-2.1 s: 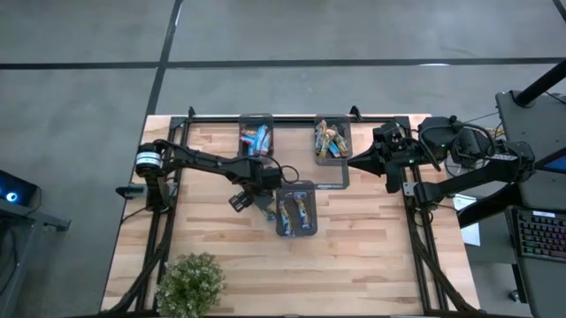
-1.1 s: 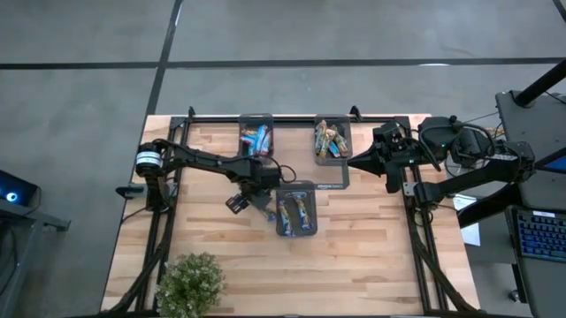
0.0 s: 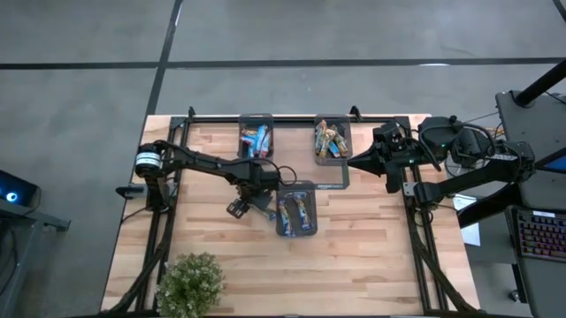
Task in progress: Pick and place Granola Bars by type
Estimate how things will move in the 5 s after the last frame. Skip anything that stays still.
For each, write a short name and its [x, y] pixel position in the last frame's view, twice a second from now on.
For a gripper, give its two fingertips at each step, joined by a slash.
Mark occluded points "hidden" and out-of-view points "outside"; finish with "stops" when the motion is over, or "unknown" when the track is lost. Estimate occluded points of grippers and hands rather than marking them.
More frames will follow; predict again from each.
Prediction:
blue and gold granola bar: [261, 207] [261, 207] [261, 207] [261, 207] [261, 208] [261, 208] [261, 208] [257, 205] [254, 203] [275, 196] [300, 193]
robot's left gripper: [254, 199]/[247, 208] [253, 200]/[247, 208] [254, 202]/[248, 210] [253, 203]/[249, 209] [253, 204]/[250, 208] [252, 205]/[250, 208] [252, 204]/[250, 207] [247, 201]/[246, 204] [240, 199]/[238, 201] [265, 194]/[264, 197] [290, 200]/[292, 203]

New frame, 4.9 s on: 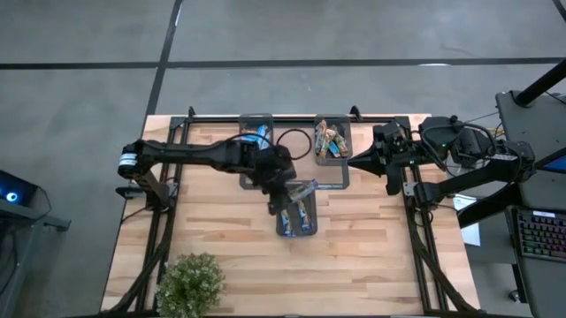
blue and gold granola bar: [300, 193] [302, 195] [295, 195] [295, 200] [294, 205] [294, 212] [294, 218] stops
robot's left gripper: [288, 198]/[289, 201] [295, 208]/[297, 209] [292, 206]/[295, 206] [292, 207]/[295, 207] [295, 213]/[298, 212] [295, 216]/[301, 215] [296, 215]/[303, 215] [313, 212]/[313, 212] [314, 219]/[314, 219] [302, 205]/[302, 205] [266, 175]/[266, 175]
robot's right gripper: [348, 163]/[348, 163] [348, 163]/[348, 163] [348, 163]/[348, 162] [348, 163]/[348, 162] [348, 163]/[348, 162] [348, 162]/[348, 162] [348, 162]/[348, 162] [348, 163]/[348, 163] [346, 163]/[346, 163] [348, 159]/[348, 159] [369, 155]/[369, 155]

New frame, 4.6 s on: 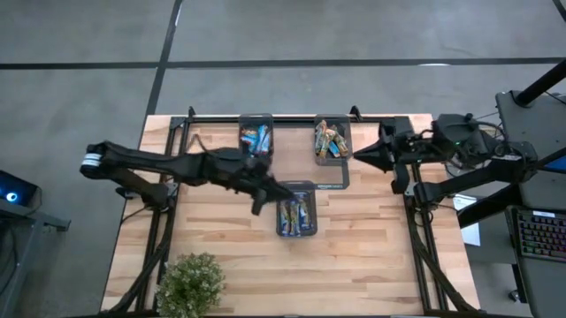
robot's left gripper: [294, 196]/[294, 196] [261, 170]/[261, 170] [250, 158]/[250, 158] [246, 158]/[246, 158] [239, 164]/[239, 164] [234, 186]/[234, 186] [229, 187]/[229, 187] [223, 194]/[223, 194] [224, 200]/[224, 200] stops
robot's right gripper: [353, 156]/[353, 156] [372, 157]/[372, 157] [373, 168]/[373, 168] [372, 171]/[372, 171] [367, 174]/[367, 174] [357, 180]/[357, 180] [353, 189]/[353, 189] [356, 194]/[356, 194] [358, 202]/[358, 202] [355, 198]/[355, 198] [363, 192]/[363, 192]

